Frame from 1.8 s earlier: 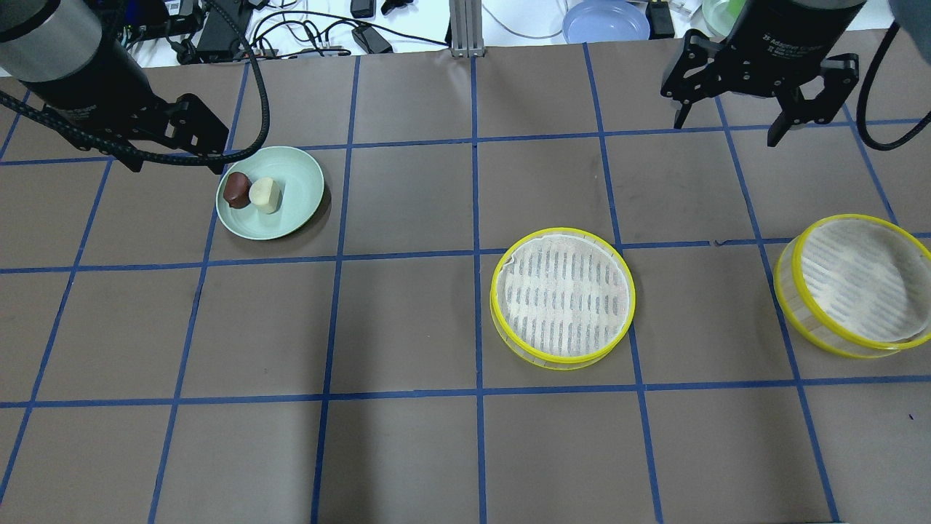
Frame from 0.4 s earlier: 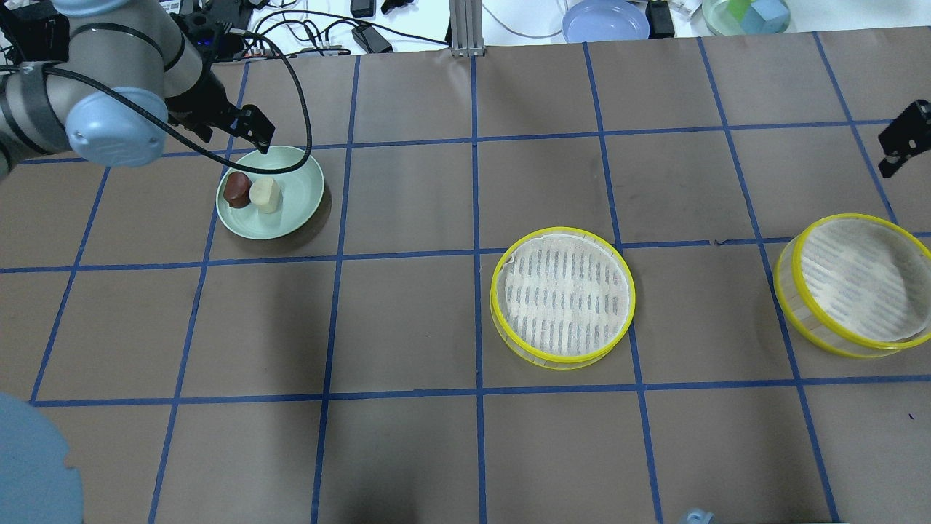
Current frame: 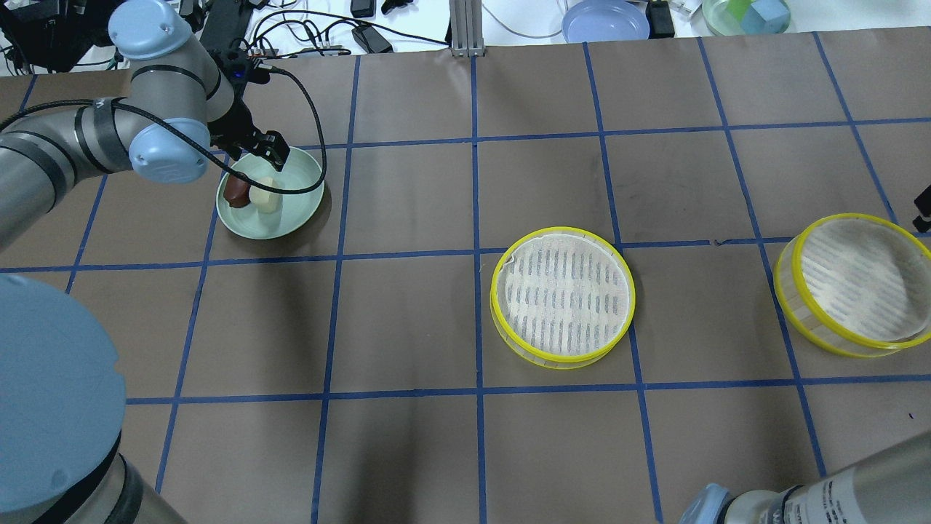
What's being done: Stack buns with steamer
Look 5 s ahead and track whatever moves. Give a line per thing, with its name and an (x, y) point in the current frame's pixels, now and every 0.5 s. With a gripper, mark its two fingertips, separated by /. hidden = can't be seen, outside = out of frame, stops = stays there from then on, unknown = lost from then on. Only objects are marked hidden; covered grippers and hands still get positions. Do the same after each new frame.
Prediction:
white bun: (265, 195) (265, 195) (265, 195) (277, 187) (375, 199) (486, 248) (521, 295) (531, 314) (539, 320) stops
yellow-rimmed steamer tray: (855, 287) (855, 287) (859, 284) (868, 260) (840, 203) (797, 165) (783, 165) (772, 172) (758, 179) (655, 214) (589, 251)
robot's left gripper: (239, 156)/(281, 166) (249, 173)/(281, 181) (264, 186)/(274, 188) (268, 174)/(273, 175) (365, 176)/(369, 176) (488, 231)/(492, 230) (520, 291)/(524, 290) (516, 295)/(530, 292) (488, 268)/(535, 256) (353, 193)/(409, 192) (238, 168)/(292, 178)
robot's right gripper: (922, 224)/outside (912, 264)/outside (927, 267)/outside outside outside (887, 155)/(895, 155) (877, 160)/(885, 160) (872, 166)/(880, 166) (849, 173)/(857, 173) (730, 208)/(736, 207) (659, 237)/(665, 236)

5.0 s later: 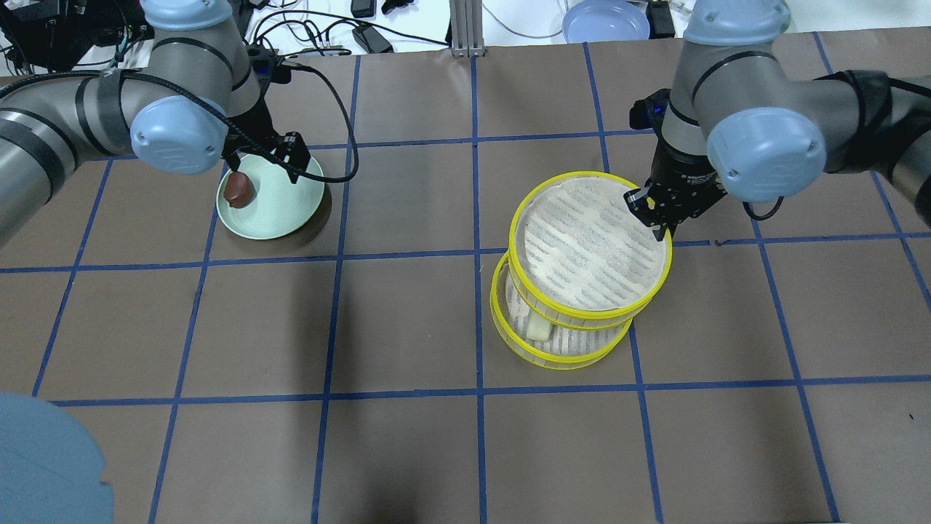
brown bun: (237, 189) (237, 189) (239, 192) (237, 192) (252, 188) (298, 191) (349, 195) (425, 207) (507, 253) (537, 285) (540, 293)
yellow-rimmed steamer tray: (589, 250) (580, 263) (568, 266) (566, 277) (567, 283) stops
robot's left gripper: (240, 168)/(294, 178) (213, 167)/(263, 176) (226, 183)/(264, 191) (238, 189)/(246, 191) (250, 184)/(257, 184) (303, 184)/(307, 183) (353, 187)/(358, 187) (417, 194)/(422, 192) (513, 251)/(518, 250) (546, 274)/(551, 272) (516, 270)/(566, 255)
robot's right gripper: (660, 237)/(665, 235) (647, 251)/(652, 250) (637, 252)/(643, 251) (634, 259)/(639, 257) (634, 266)/(639, 264) (636, 264)/(641, 262) (637, 266)/(643, 264) (633, 220)/(677, 208) (646, 126)/(730, 118) (652, 102)/(741, 102) (651, 113)/(739, 113)

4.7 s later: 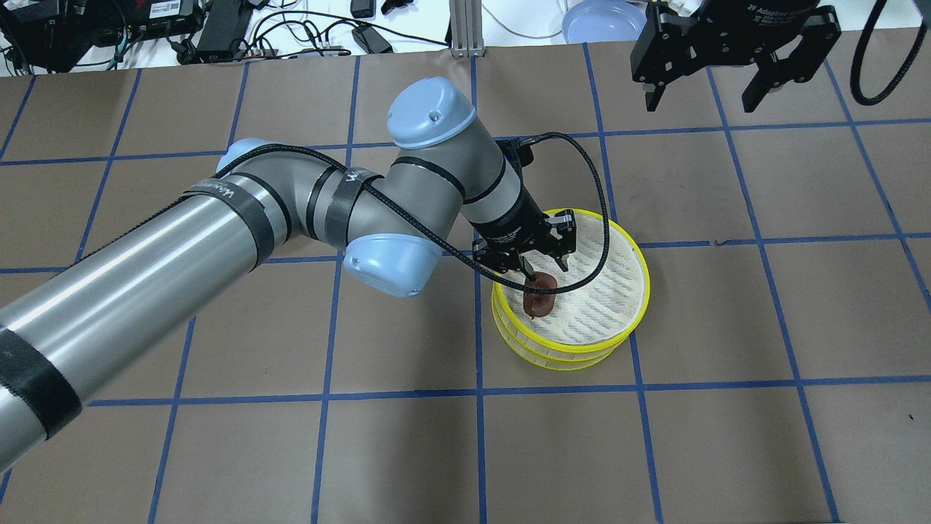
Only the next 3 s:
robot's left gripper: (538, 274)/(561, 267) (490, 257)/(549, 243) (371, 178)/(439, 179) (242, 137)/(318, 138) (157, 144)/(233, 142) (148, 148)/(224, 146) (146, 147)/(223, 146)

